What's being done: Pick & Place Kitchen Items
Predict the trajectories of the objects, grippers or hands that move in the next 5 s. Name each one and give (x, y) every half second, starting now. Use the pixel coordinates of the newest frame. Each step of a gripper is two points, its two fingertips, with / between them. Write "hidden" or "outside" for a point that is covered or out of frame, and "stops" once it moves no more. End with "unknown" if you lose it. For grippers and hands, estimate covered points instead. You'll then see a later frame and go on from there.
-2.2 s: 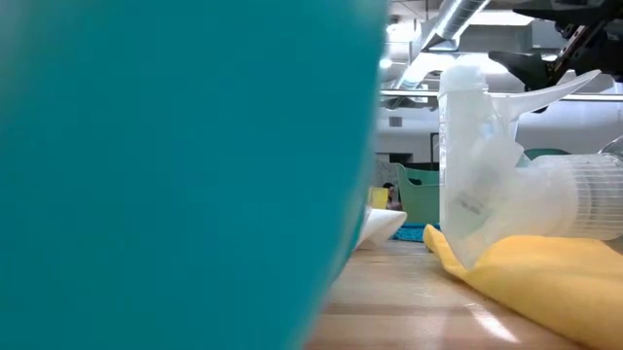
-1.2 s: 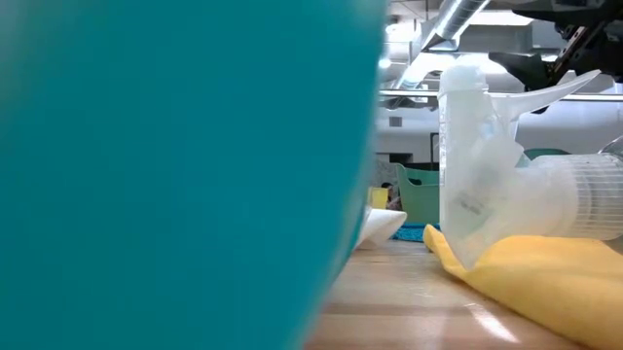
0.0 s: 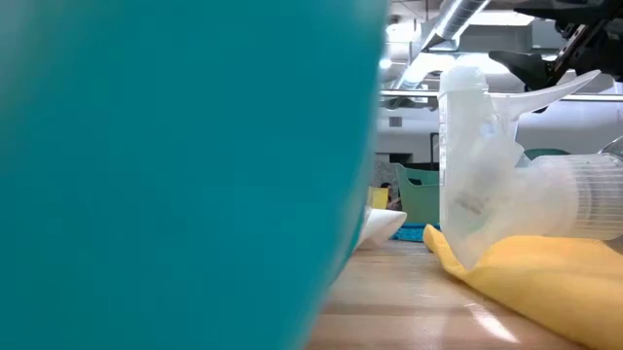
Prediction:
robot's left gripper: (263, 66)/(264, 57) (274, 45)/(268, 30) (271, 36)/(261, 16) (225, 90)/(217, 65) (202, 163)/(195, 145) (202, 170)/(199, 157) (180, 208)/(176, 197) (171, 209)/(163, 196) (172, 211)/(164, 198) (164, 220)/(156, 209) (169, 221)/(160, 210)

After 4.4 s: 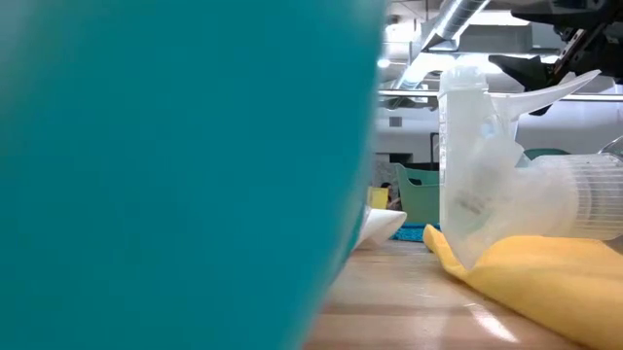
clear bottle with teal cap: (185, 160) (185, 160) (185, 160) (185, 160) (185, 160) (185, 160) (183, 160) (188, 161) (168, 162) stops
robot's left gripper: (164, 220)/(156, 209) (168, 221)/(160, 210) (172, 220)/(164, 208) (167, 228)/(158, 216) (165, 236)/(157, 224) (166, 232)/(166, 232) (166, 228)/(166, 228) (200, 173)/(200, 173) (196, 157)/(196, 157) (222, 123)/(222, 123) (201, 125)/(201, 125)

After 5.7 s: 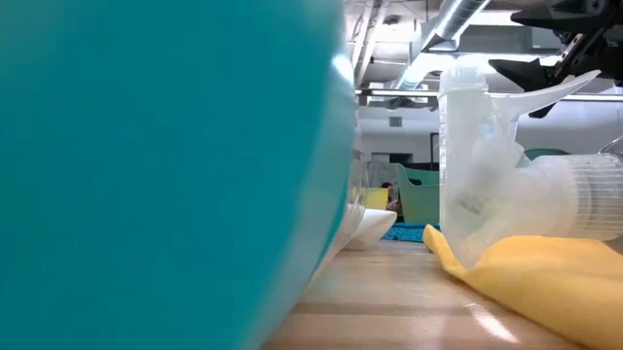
robot's left gripper: (151, 117)/(151, 117) (114, 133)/(114, 133) (118, 145)/(118, 145) (121, 148)/(121, 148) (107, 168)/(107, 168) (120, 170)/(120, 170) (132, 172)/(132, 172) (117, 172)/(117, 172) (103, 183)/(103, 183) (105, 183)/(105, 183) (109, 183)/(109, 183)

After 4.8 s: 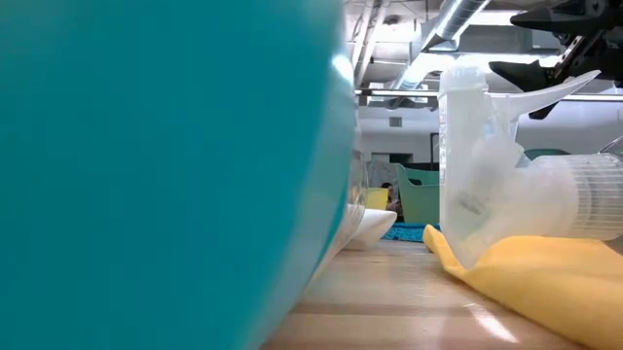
robot's left gripper: (109, 183)/(109, 183) (105, 181)/(105, 181) (104, 181)/(104, 181) (107, 182)/(102, 180) (110, 183)/(100, 179) (130, 148)/(120, 141) (210, 40)/(201, 29) (257, 27)/(251, 21) (308, 50)/(304, 49) (375, 60)/(374, 67) (409, 131)/(405, 148)

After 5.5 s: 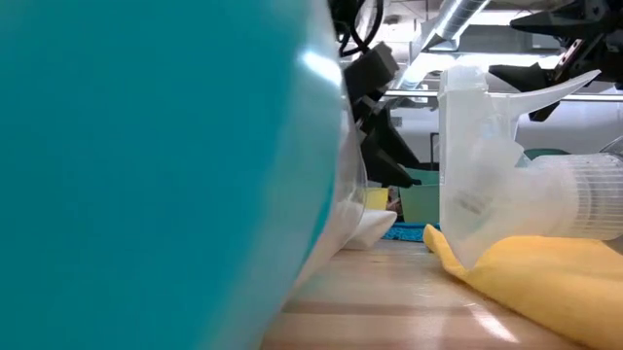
clear bottle with teal cap: (167, 165) (168, 162) (174, 162) (179, 162) (178, 162) (179, 162) (180, 162) (182, 162) (184, 162) (167, 163) (197, 88)
robot's left gripper: (413, 168)/(409, 185) (402, 184)/(396, 198) (406, 147)/(402, 158) (378, 74)/(377, 69) (311, 119)/(307, 111) (254, 177)/(243, 175) (287, 165)/(273, 165) (307, 159)/(279, 167) (317, 203)/(288, 227) (318, 202)/(303, 217) (326, 158)/(317, 173)

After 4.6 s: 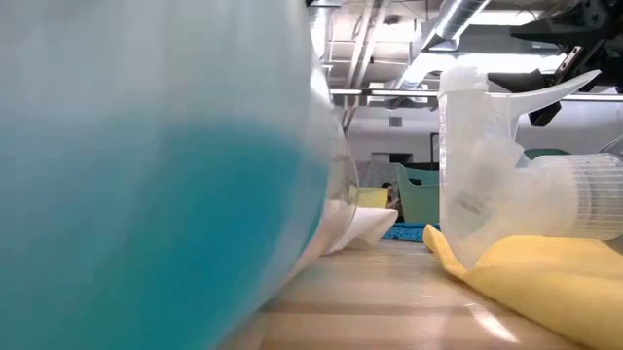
clear bottle with teal cap: (163, 163) (206, 69) (234, 30) (226, 33) (265, 47) (328, 115) (345, 124) (343, 110) (336, 82) (299, 62) (257, 41)
robot's left gripper: (319, 201)/(304, 216) (327, 139)/(319, 153) (328, 112)/(324, 120) (328, 113)/(323, 122) (331, 105)/(328, 116) (339, 68)/(338, 82) (342, 39)/(342, 55) (343, 11)/(344, 28) outside outside outside

